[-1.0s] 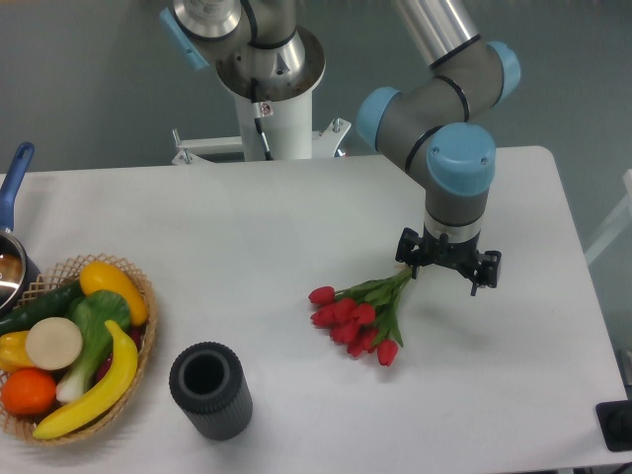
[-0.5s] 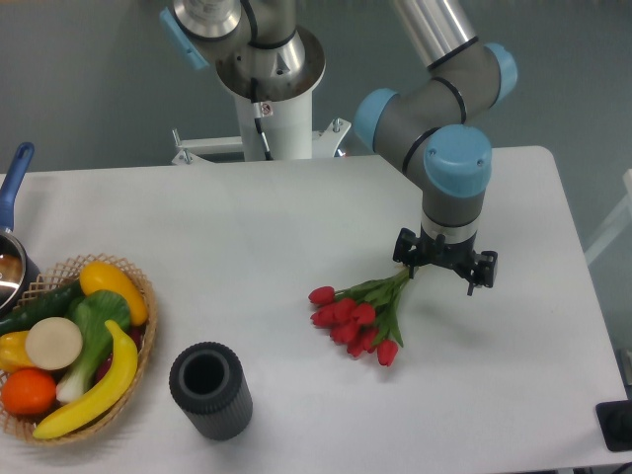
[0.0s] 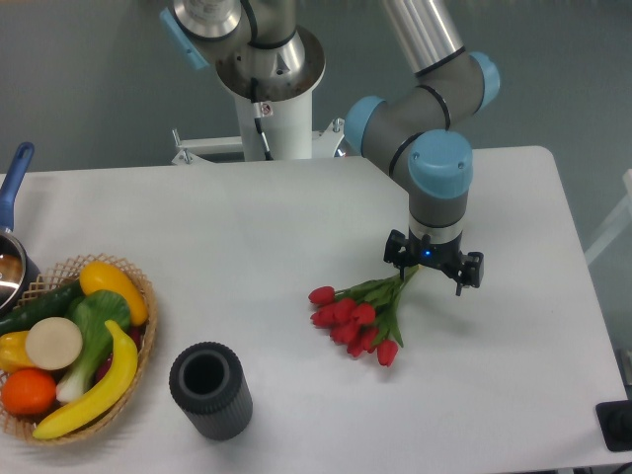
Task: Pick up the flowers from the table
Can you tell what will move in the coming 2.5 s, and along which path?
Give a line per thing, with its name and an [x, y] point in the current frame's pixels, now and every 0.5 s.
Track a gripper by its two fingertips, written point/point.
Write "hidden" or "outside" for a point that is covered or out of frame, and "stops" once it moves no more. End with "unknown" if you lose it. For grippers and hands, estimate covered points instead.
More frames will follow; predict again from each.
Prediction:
bunch of red tulips: [373, 300] [373, 300] [373, 300] [388, 299] [414, 298] [440, 296]
gripper: [457, 289]/[406, 274] [425, 291]/[377, 273] [412, 297]/[366, 277] [401, 310]/[365, 293] [390, 300]/[390, 300] [451, 283]/[451, 283]

